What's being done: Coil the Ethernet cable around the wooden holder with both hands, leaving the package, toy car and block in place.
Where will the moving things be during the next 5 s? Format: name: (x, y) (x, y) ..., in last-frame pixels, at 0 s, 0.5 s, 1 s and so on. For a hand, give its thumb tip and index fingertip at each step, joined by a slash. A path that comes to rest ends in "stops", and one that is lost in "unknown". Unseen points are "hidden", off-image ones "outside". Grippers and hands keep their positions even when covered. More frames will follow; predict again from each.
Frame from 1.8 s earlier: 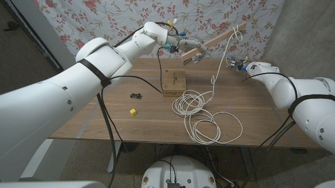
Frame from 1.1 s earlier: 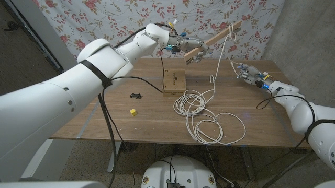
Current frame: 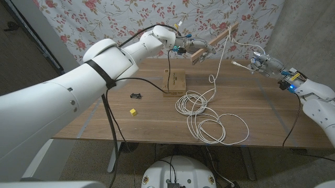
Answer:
wooden holder: (215, 43) (217, 50) (218, 57) (221, 58) (222, 56) (222, 55) (222, 55) (222, 55) (222, 56) (222, 56) (217, 53)
left robot hand: (208, 50)/(214, 53) (212, 55)/(216, 58) (215, 60)/(219, 64) (216, 62)/(220, 66) (216, 61)/(220, 66) (216, 61)/(220, 66) (217, 61)/(220, 65) (217, 61)/(221, 65) (217, 61)/(221, 65) (217, 61)/(221, 65) (212, 58)/(217, 63)
right robot hand: (254, 54)/(251, 64) (248, 50)/(244, 56) (241, 46)/(236, 49) (230, 37)/(224, 38) (221, 17)/(215, 18) (211, 16)/(204, 17) (201, 20)/(194, 22) (199, 18)/(191, 20) (199, 16)/(191, 16) (199, 13)/(191, 13) (197, 13)/(188, 12)

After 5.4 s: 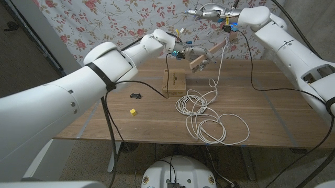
wooden holder: (214, 51) (187, 59) (182, 63) (179, 66) (174, 69) (172, 72) (177, 75) (187, 75) (194, 79) stops
left robot hand: (209, 56)/(214, 61) (188, 61)/(192, 63) (183, 61)/(187, 66) (179, 61)/(183, 69) (174, 63)/(179, 73) (171, 63)/(174, 74) (172, 61)/(170, 70) (173, 58)/(184, 59) (170, 46)/(185, 52) (168, 35)/(184, 42) (167, 28)/(178, 34)
right robot hand: (195, 13)/(186, 12) (185, 20)/(177, 21) (181, 25)/(172, 27) (176, 29)/(168, 33) (174, 29)/(166, 32) (173, 28)/(165, 31) (172, 27)/(164, 31) (164, 20)/(161, 27) (176, 8)/(168, 21) (190, 4)/(178, 18) (209, 13)/(196, 24)

